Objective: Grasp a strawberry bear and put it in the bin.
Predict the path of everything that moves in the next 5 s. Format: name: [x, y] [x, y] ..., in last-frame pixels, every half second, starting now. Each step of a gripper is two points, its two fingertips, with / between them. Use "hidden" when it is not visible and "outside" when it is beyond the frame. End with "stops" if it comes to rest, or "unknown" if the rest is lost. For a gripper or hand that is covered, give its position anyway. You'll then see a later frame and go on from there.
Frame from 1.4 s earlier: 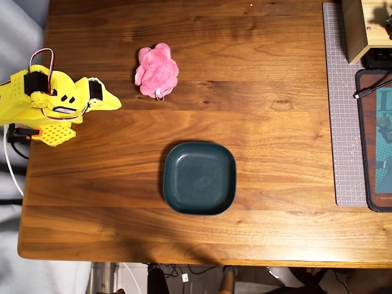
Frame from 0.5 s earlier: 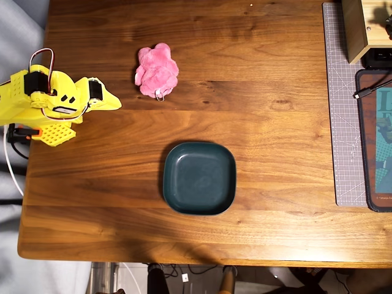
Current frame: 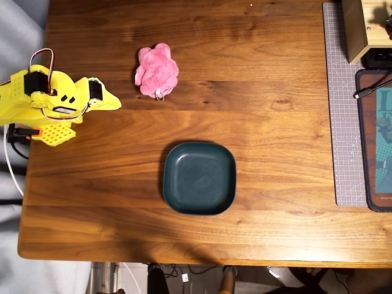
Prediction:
yellow gripper: [121, 104]/[119, 107] [121, 103]/[119, 106] [121, 103]/[119, 105] [133, 97]/[124, 100] [153, 89]/[132, 93] [172, 81]/[140, 86] [181, 70]/[146, 77] [182, 67]/[147, 74] [176, 64]/[142, 73] [175, 61]/[143, 69] [180, 75]/[149, 79]

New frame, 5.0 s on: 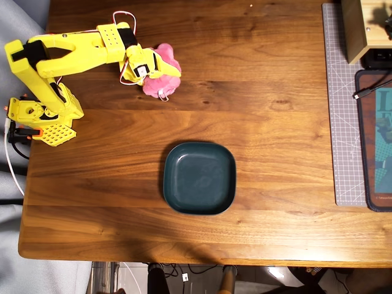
pink plush bear: [161, 72] [169, 94] [178, 116] [187, 142] [198, 174] [204, 172] [213, 184] [199, 176] stops
yellow gripper: [180, 75]/[149, 79] [184, 100]/[161, 101] [188, 125]/[172, 123] [194, 152]/[184, 147] [207, 182]/[195, 175] [217, 176]/[200, 170] [225, 173]/[198, 167] [186, 152]/[180, 150] [113, 78]/[110, 81] [126, 99]/[118, 103] [125, 117]/[121, 119]

